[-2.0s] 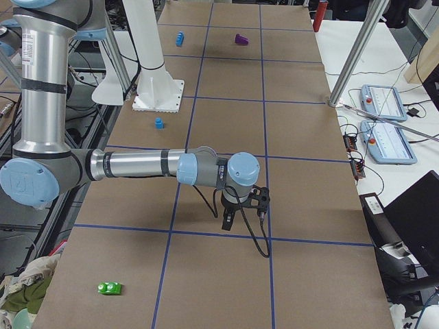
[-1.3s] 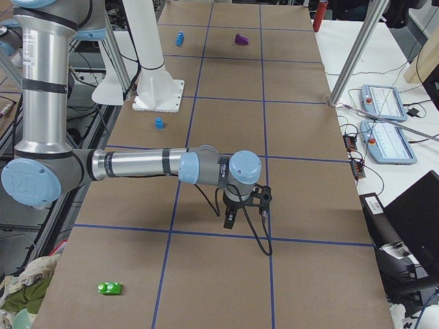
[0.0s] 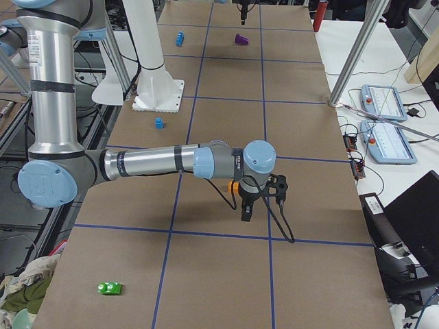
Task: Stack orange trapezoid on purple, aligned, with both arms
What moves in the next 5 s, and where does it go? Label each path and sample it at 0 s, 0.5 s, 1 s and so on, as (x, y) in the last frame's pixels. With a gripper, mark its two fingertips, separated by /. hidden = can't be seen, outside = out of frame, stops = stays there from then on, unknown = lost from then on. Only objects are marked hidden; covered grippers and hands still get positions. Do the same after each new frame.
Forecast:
purple trapezoid block: (241, 40) (241, 40) (241, 40) (242, 40) (244, 38) (246, 37) (248, 40) (252, 62) (253, 74) (255, 87) (256, 98)
robot's left gripper: (243, 22)/(241, 28) (239, 31)/(237, 37) (238, 35)/(236, 42) (238, 38)/(236, 43) (237, 41)/(236, 43) (236, 38)/(236, 40) (244, 38)/(243, 40) (247, 61)/(245, 64) (250, 85)/(248, 88) (253, 95)/(250, 98) (255, 93)/(248, 99)
robot's right gripper: (247, 193)/(245, 216) (248, 192)/(246, 216) (248, 192)/(246, 216) (248, 192)/(246, 215) (250, 191)/(248, 214) (251, 190)/(249, 213) (252, 188)/(251, 211) (254, 186)/(253, 209) stops

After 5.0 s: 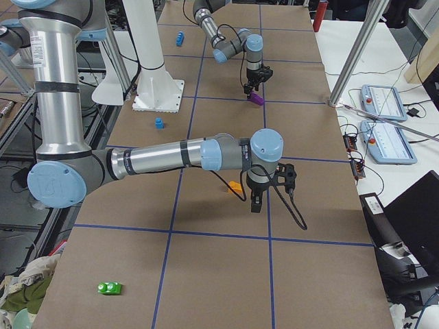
orange trapezoid block: (235, 187) (235, 187) (235, 187) (235, 187) (235, 187) (235, 187) (237, 183) (245, 160) (253, 136) (259, 115) (260, 101)
robot's left gripper: (255, 93)/(248, 100) (264, 82)/(258, 89) (268, 53)/(263, 61) (265, 34)/(259, 41) (264, 30)/(258, 38) (264, 30)/(258, 38) (264, 30)/(258, 38) (264, 29)/(258, 37) (267, 19)/(260, 27) (265, 10)/(258, 18) (261, 9)/(254, 17)
robot's right gripper: (255, 185)/(254, 208) (256, 172)/(257, 194) (252, 165)/(254, 184) (238, 169)/(240, 187) (233, 176)/(234, 193) (234, 181)/(235, 197) (234, 181)/(235, 196) (235, 181)/(235, 187) (245, 156)/(245, 162) (257, 108)/(256, 113) (262, 85)/(259, 89)

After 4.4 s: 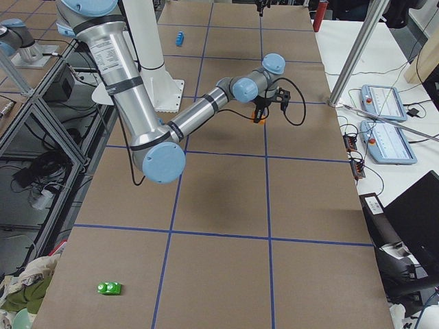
orange trapezoid block: (259, 118) (260, 105) (261, 91) (261, 84) (258, 86) (257, 87) (257, 88) stops
robot's right gripper: (257, 117)/(255, 123) (261, 88)/(258, 92) (264, 83)/(261, 87) (259, 83)/(256, 87) (257, 85)/(254, 89) (257, 88)/(254, 91) stops

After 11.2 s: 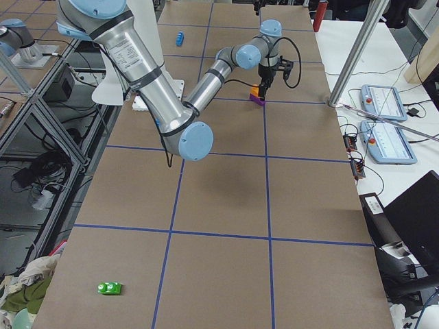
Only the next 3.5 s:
robot's left gripper: (261, 9)/(255, 18) (261, 6)/(255, 14) (256, 1)/(250, 7) outside/(244, 4) outside/(240, 0) stops
robot's right gripper: (268, 89)/(263, 101) (269, 129)/(270, 145) (259, 166)/(263, 184) (249, 185)/(252, 206) (242, 199)/(243, 222) (236, 206)/(237, 230) stops

